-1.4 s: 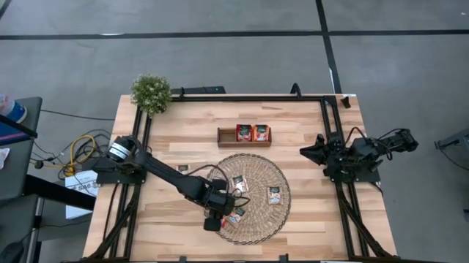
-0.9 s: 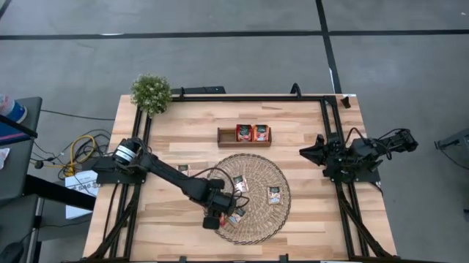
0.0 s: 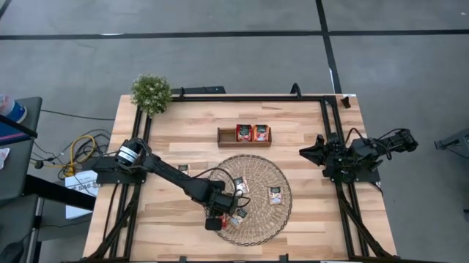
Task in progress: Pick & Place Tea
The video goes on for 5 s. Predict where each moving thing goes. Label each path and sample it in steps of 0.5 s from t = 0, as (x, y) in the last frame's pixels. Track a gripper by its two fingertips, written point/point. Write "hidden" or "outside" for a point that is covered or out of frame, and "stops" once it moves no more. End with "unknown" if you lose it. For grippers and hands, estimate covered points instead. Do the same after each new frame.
robot's left gripper: (220, 210)/(220, 212) (221, 208)/(221, 208) (223, 207)/(223, 207) (225, 205)/(225, 205) (233, 193)/(233, 193) (239, 162)/(239, 162) (246, 144)/(246, 144) stops
robot's right gripper: (299, 154)/(299, 152) (299, 153)/(299, 152) (299, 153)/(299, 152) (299, 154)/(299, 153) (292, 162)/(291, 160) (283, 164)/(282, 162) (276, 157)/(277, 155) (263, 147)/(263, 144) (252, 145)/(253, 138) (247, 145)/(248, 138) (248, 143)/(248, 140)

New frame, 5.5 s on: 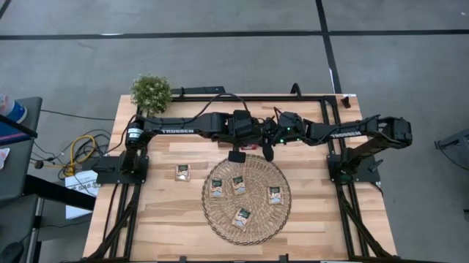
red tea packet: hidden hidden (250, 136) (246, 134) (241, 132) stops
robot's left gripper: (248, 137)/(248, 137) (247, 133)/(247, 134) (228, 135)/(228, 140) (214, 138)/(216, 142) (200, 140)/(201, 143) (189, 136)/(190, 139) (189, 137)/(190, 140) (190, 138)/(191, 142) (190, 139)/(191, 142) (190, 141)/(191, 145) (194, 153)/(195, 156)
robot's right gripper: (248, 142)/(248, 142) (249, 138)/(249, 138) (250, 132)/(250, 132) (246, 130)/(246, 130) (243, 128)/(243, 128) (242, 127)/(242, 127) (242, 128)/(242, 128) (242, 128)/(242, 128) (241, 130)/(244, 127) (249, 137)/(251, 132) (269, 165)/(271, 160)

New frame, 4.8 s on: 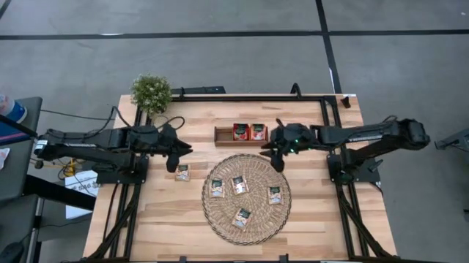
beige tea packet: (216, 188) (216, 188) (216, 188) (217, 185) (218, 182) stops
robot's left gripper: (192, 147)/(193, 150) (197, 155)/(198, 158) (199, 156)/(200, 159) (199, 156)/(200, 159) (199, 156)/(200, 159) (199, 156)/(200, 159) (199, 157)/(200, 159) (199, 159)/(200, 162) (199, 159)/(200, 162) (201, 158)/(202, 161) (206, 156)/(207, 159)
robot's right gripper: (259, 153)/(260, 148) (278, 182)/(278, 176) (282, 193)/(281, 187) (280, 191)/(280, 186) (280, 191)/(280, 187) (279, 188)/(279, 188) (279, 187)/(279, 187) (279, 188)/(279, 187) (278, 188)/(277, 187) (272, 182)/(272, 181) (252, 162)/(252, 162)

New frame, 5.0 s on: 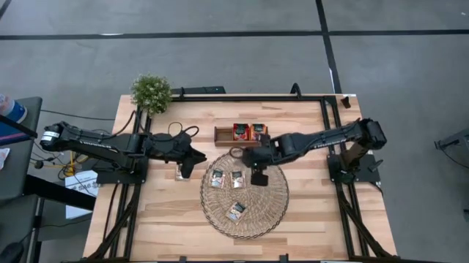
beige tea packet: hidden (229, 156) (228, 156) (229, 156) (229, 156) (228, 151) (227, 146) (229, 129) stops
robot's left gripper: (206, 156)/(207, 159) (209, 151)/(209, 154) (219, 151)/(220, 157) (226, 152)/(228, 159) (228, 155)/(229, 157) (228, 157)/(228, 157) (226, 148)/(226, 148) (229, 124)/(229, 124) stops
robot's right gripper: (252, 162)/(252, 162) (236, 158)/(236, 158) (233, 159)/(233, 159) (234, 160)/(234, 160) (234, 160)/(234, 160) (234, 161)/(234, 160) (255, 156)/(255, 149) (270, 164)/(271, 159) (280, 167)/(281, 163) stops

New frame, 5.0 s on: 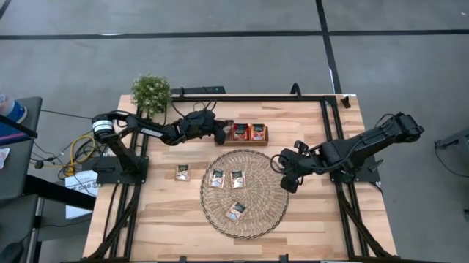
robot's left gripper: (228, 122)/(228, 122) (228, 122)/(228, 122) (227, 124)/(227, 124) (226, 122)/(228, 124) (224, 115)/(228, 119) (212, 147)/(213, 152) (215, 165)/(215, 171) (214, 166)/(215, 172) (217, 171)/(218, 177) stops
robot's right gripper: (280, 169)/(282, 165) (279, 169)/(281, 165) (278, 169)/(280, 165) (278, 170)/(280, 165) (278, 170)/(280, 165) (278, 170)/(280, 165) (273, 171)/(274, 166) (271, 174)/(272, 169) stops

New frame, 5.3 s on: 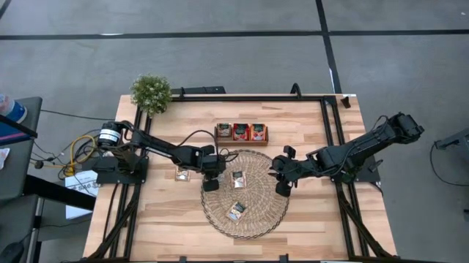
beige tea packet: (218, 178) (218, 176) hidden hidden hidden hidden (224, 132) stops
robot's left gripper: (218, 170)/(219, 172) (219, 169)/(219, 169) (220, 154)/(220, 154) (220, 132)/(220, 132) (225, 133)/(225, 133) (227, 132)/(227, 132) (225, 129)/(225, 129) (225, 128)/(225, 128) (223, 129)/(223, 129) (225, 126)/(225, 126) (223, 123)/(223, 123)
robot's right gripper: (269, 174)/(270, 169) (269, 174)/(270, 169) (268, 174)/(269, 169) (268, 174)/(269, 169) (266, 164)/(267, 159) (275, 146)/(277, 142) (281, 141)/(281, 138) (282, 136)/(283, 133) (281, 145)/(281, 141) (277, 147)/(276, 143) (276, 151)/(275, 147)

